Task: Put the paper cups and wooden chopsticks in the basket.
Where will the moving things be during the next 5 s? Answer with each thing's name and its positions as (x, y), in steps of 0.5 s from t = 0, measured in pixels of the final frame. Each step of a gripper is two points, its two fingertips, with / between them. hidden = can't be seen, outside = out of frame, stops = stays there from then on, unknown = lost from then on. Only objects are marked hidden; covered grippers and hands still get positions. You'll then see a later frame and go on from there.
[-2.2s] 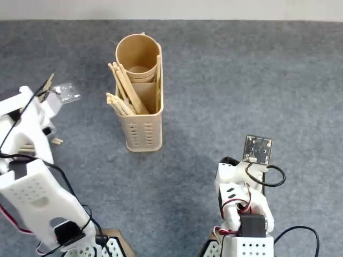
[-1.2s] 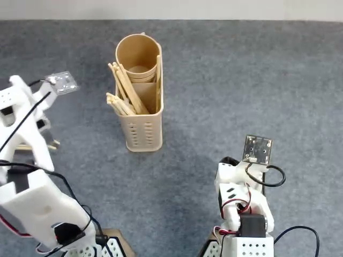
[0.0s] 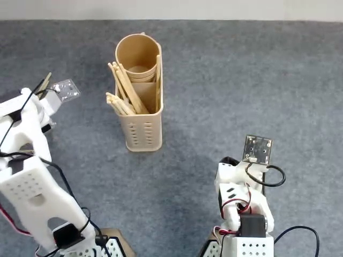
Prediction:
wooden chopstick: (19, 134) (23, 109) (43, 82) (116, 70) (135, 87) (138, 95) (134, 95) stops
wooden chopstick: (2, 153) (2, 153) (2, 153) (2, 153) (2, 153) (2, 153) (2, 153) (2, 153) (2, 153) (2, 153) (2, 143)
left gripper: (31, 126)/(34, 130) (30, 96)/(34, 98) (44, 58)/(48, 59) (105, 21)/(110, 21) (97, 15)/(112, 14) outside outside (1, 144)/(9, 165) (0, 147)/(4, 166) (0, 149)/(5, 167) (15, 139)/(21, 152)

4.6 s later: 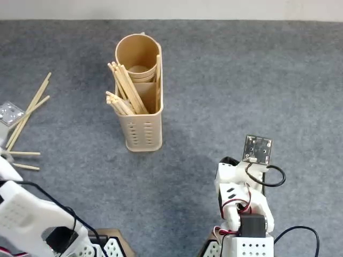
wooden chopstick: (2, 153) (2, 140) (2, 139) (3, 138) (3, 138) (13, 144) (24, 100) (61, 80) (104, 70) (133, 68) (142, 77)
wooden chopstick: (1, 162) (3, 155) (4, 156) (5, 156) (6, 156) (14, 151) (25, 103) (61, 82) (103, 71) (131, 70) (139, 91)
left gripper: (0, 150)/(5, 167) (19, 137)/(25, 149) (15, 136)/(20, 149) (10, 136)/(16, 149) (8, 136)/(14, 148) (17, 139)/(21, 144) (24, 96)/(29, 99) (59, 65)/(64, 67) (100, 41)/(106, 42) (128, 29)/(137, 28) (59, 52)/(75, 52)

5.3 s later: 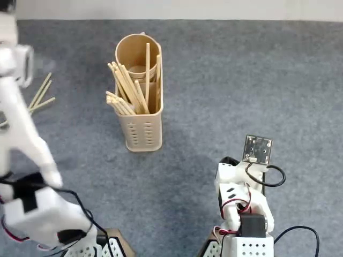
wooden chopstick: (147, 82) (148, 82) (148, 82) (148, 82) (148, 82) (148, 82) (148, 82) (148, 82) (148, 82) (151, 84) (153, 87)
wooden chopstick: (144, 105) (141, 113) (141, 113) (141, 113) (141, 113) (141, 113) (141, 113) (141, 113) (141, 113) (145, 113) (148, 113)
wooden chopstick: (28, 110) (28, 110) (28, 110) (28, 110) (44, 89) (60, 68) (81, 50) (119, 44) (133, 48) (135, 73) (141, 91)
wooden chopstick: (27, 119) (27, 119) (27, 119) (27, 119) (43, 97) (59, 76) (80, 58) (120, 52) (133, 55) (133, 80) (134, 101)
left gripper: (5, 70)/(27, 69) (0, 120)/(10, 131) (8, 124)/(24, 134) (8, 125)/(24, 135) (30, 101)/(42, 108) (51, 77)/(60, 81) (77, 55)/(82, 57) (117, 42)/(123, 43) (131, 43)/(138, 42) (123, 50)/(135, 50) (116, 55)/(131, 56)

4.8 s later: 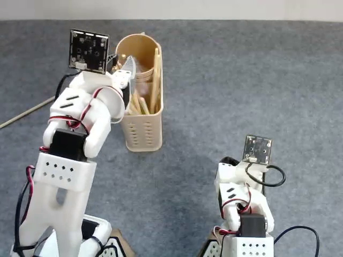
wooden chopstick: (147, 113) (151, 114) (154, 114) stops
wooden chopstick: (136, 90) (147, 93) (156, 95) stops
wooden chopstick: (132, 97) (136, 107) (139, 115) stops
wooden chopstick: (21, 115) (21, 115) (21, 115) (21, 115) (21, 115) (21, 115) (21, 115) (21, 115) (22, 116) (27, 122) (32, 128)
left gripper: (116, 55)/(131, 56) outside outside (0, 114)/(10, 125) (3, 115)/(13, 126) (5, 115)/(15, 126) (7, 116)/(16, 126) (5, 117)/(12, 125) outside outside outside

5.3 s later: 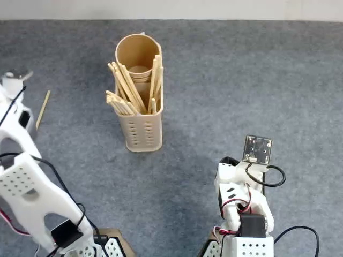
wooden chopstick: (35, 131) (34, 131) (34, 131) (24, 121) (9, 106) (74, 69) (121, 47) (138, 61) (149, 90) (148, 91) (146, 92)
left gripper: (16, 128)/(34, 135) (23, 125)/(40, 131) (26, 126)/(39, 131) (19, 115)/(28, 118) (6, 96)/(11, 97) (71, 57)/(77, 57) (118, 34)/(125, 34) (130, 33)/(141, 34) (117, 34)/(135, 34) (34, 50)/(46, 48) (26, 102)/(39, 99)

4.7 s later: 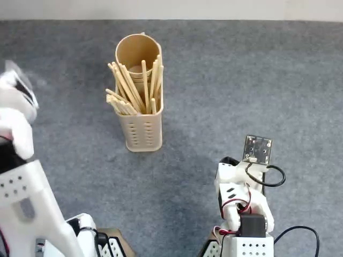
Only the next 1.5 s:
left gripper: (0, 63)/(9, 61) (44, 128)/(59, 124) (66, 146)/(76, 145) (72, 158)/(78, 158)

